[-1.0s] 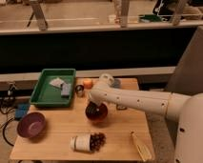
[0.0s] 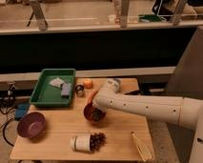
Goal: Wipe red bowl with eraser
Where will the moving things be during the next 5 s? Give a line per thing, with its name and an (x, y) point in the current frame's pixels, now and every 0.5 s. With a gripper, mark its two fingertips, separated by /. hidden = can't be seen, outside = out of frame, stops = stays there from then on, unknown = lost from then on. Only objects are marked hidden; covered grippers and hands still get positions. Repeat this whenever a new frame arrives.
red bowl: (95, 113) (98, 114) (98, 114) (98, 115) (98, 115) (99, 115) (98, 116) stops
dark eraser: (96, 115) (98, 110) (93, 110) (96, 111) (98, 111) (101, 112) (95, 113) (94, 116) (102, 117) (99, 114) (93, 113)
robot's right gripper: (97, 108)/(96, 108) (99, 104)/(98, 103) (94, 103)/(93, 103) (94, 108)/(93, 107) (100, 109)/(99, 109) (101, 105)/(100, 105) (95, 105)/(93, 105) (96, 109)/(94, 109) (102, 111)/(101, 110) (101, 108)/(100, 108) (92, 106)/(91, 106)

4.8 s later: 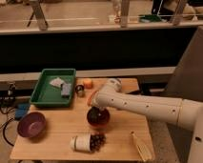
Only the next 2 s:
red bowl: (98, 117) (96, 117) stops
dark eraser: (95, 113) (91, 113) (91, 116) (96, 117) (96, 113)
robot's right gripper: (95, 107)/(94, 106) (90, 107)/(89, 106) (90, 111)/(89, 111) (96, 111)/(95, 111) (96, 106)/(95, 106)

